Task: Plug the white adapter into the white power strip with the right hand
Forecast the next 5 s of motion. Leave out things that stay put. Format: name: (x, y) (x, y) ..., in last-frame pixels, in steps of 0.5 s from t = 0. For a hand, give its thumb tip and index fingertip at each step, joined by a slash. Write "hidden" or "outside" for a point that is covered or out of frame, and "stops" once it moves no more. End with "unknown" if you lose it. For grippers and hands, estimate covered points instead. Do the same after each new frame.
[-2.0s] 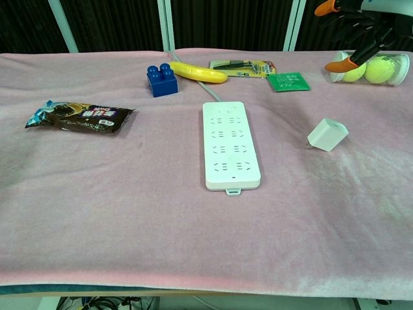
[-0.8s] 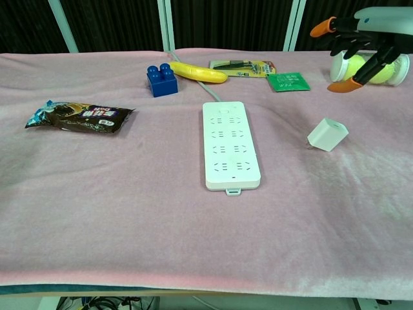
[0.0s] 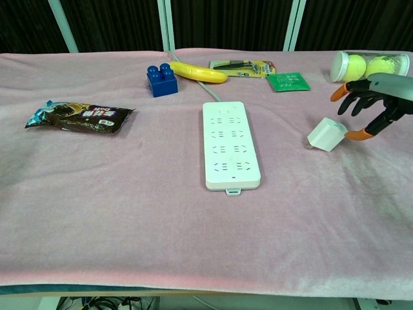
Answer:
white adapter: (328, 134) (328, 134) (328, 134) (327, 135) (322, 131) (303, 118) (275, 119) (262, 124) (261, 125) (258, 129) (253, 129)
robot hand with orange fingertips: (346, 135)/(332, 99) (339, 142)/(329, 119) (331, 141)/(324, 121) (327, 141)/(321, 123) (321, 136)/(315, 119) (303, 123)/(294, 108) (276, 122)/(267, 108) (261, 129)/(254, 113) (260, 130)/(254, 115) (256, 134)/(251, 119) (250, 134)/(246, 119)

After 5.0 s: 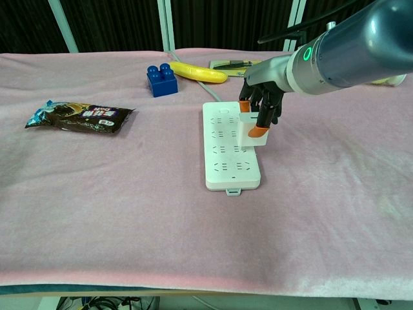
white adapter: (253, 129) (251, 130) (248, 132) (249, 132) (252, 131) (248, 134) (243, 139) (240, 140) (241, 142) (238, 143) (236, 146)
white power strip: (230, 146) (230, 146) (230, 146) (230, 146) (230, 146) (228, 148) (225, 150) (224, 151) (224, 152) (223, 154) (220, 157)
robot hand with orange fingertips: (250, 134)/(246, 119) (248, 136)/(244, 120) (245, 137)/(241, 121) (246, 137)/(243, 121) (249, 136)/(245, 121) (245, 139)/(241, 124) (239, 145)/(234, 129) (236, 147)/(231, 131) (237, 151)/(231, 134) (234, 155)/(226, 138) (232, 160)/(223, 142)

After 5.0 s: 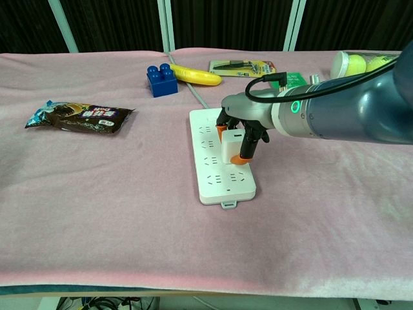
robot hand with orange fingertips: (232, 160)/(223, 142) (232, 161)/(224, 143) (235, 159)/(223, 143) (237, 152)/(223, 137) (243, 129)/(235, 119) (246, 116)/(245, 113) (238, 128)/(238, 126) (230, 134)/(229, 131) (221, 137)/(221, 134) (224, 138)/(224, 135) (234, 102)/(219, 75)

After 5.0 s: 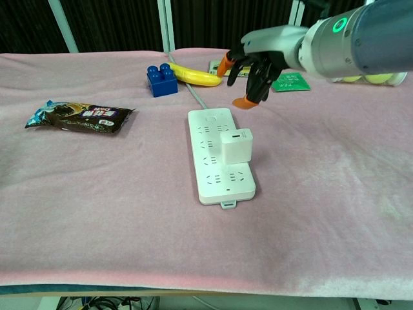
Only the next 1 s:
robot hand with orange fingertips: (234, 102)/(219, 75) (349, 78)/(325, 13) outside

